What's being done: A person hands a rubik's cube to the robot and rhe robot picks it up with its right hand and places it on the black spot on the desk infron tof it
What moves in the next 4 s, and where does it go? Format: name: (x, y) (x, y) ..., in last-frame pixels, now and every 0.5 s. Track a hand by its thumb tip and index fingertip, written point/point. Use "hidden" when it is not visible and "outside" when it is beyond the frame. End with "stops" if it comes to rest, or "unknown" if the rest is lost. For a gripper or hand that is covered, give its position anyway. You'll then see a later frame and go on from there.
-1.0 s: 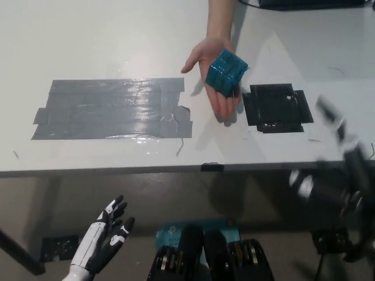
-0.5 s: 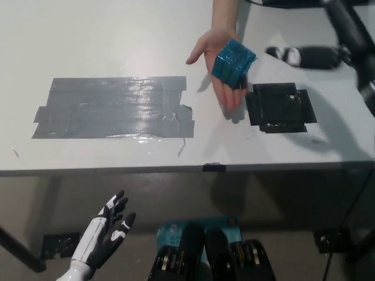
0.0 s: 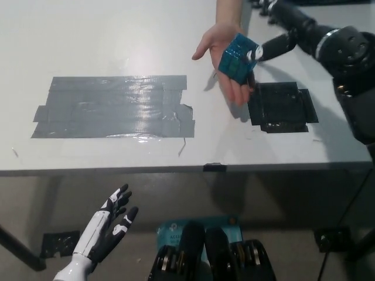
blue rubik's cube: (239, 59) (245, 54) (255, 41) (261, 22) (295, 51) (300, 78) (287, 87) (283, 86) (283, 86)
left robot hand: (137, 207)/(127, 184) (138, 206)/(128, 183) (140, 200)/(129, 175) (140, 198)/(129, 174) (140, 197)/(129, 173) (140, 196)/(129, 172) (140, 193)/(130, 169) (140, 191)/(130, 167) (140, 193)/(130, 171)
right robot hand: (247, 57)/(245, 0) (232, 80)/(236, 26) (241, 61)/(249, 17) (247, 37)/(255, 0) (282, 60)/(297, 23) (288, 85)/(302, 51) (273, 82)/(288, 40) (284, 30)/(302, 10) (276, 95)/(303, 39)
human hand: (193, 59)/(231, 102) (200, 55)/(238, 98) (212, 49)/(251, 92) (217, 15)/(243, 61) outside outside outside outside outside

